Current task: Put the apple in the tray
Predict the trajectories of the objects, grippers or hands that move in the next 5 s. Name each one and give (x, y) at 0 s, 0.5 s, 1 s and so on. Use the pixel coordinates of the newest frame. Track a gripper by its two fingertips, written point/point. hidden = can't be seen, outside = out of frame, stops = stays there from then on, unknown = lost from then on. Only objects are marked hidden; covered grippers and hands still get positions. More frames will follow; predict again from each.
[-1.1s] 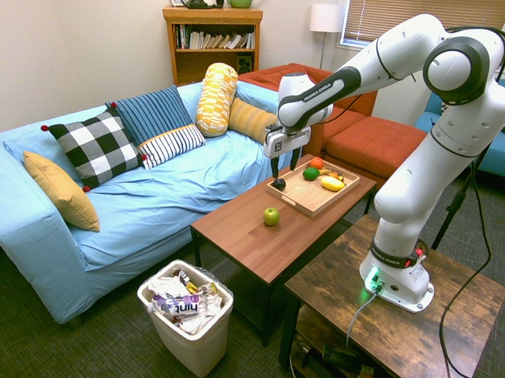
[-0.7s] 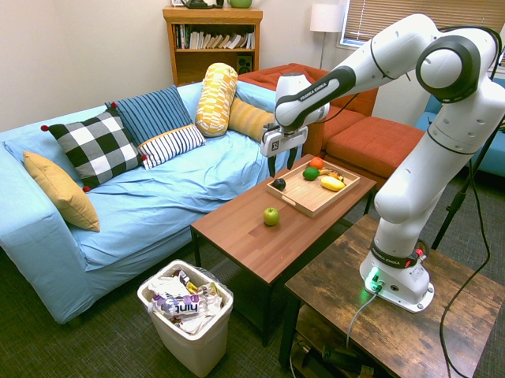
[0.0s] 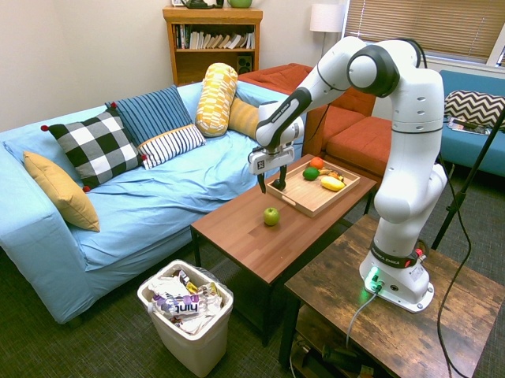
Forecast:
green apple: (271, 217) (271, 217) (271, 217) (271, 217) (271, 216) (269, 203) (277, 174) (293, 177) (309, 179) stops
robot gripper: (264, 193)/(281, 186) (261, 206)/(277, 199) (262, 214)/(279, 207) (263, 220)/(279, 213) (264, 222)/(278, 215) (263, 208)/(277, 202) (270, 178)/(285, 174) (286, 180)/(300, 177) (301, 181)/(316, 180) (300, 179)/(316, 178) (299, 177)/(316, 176)

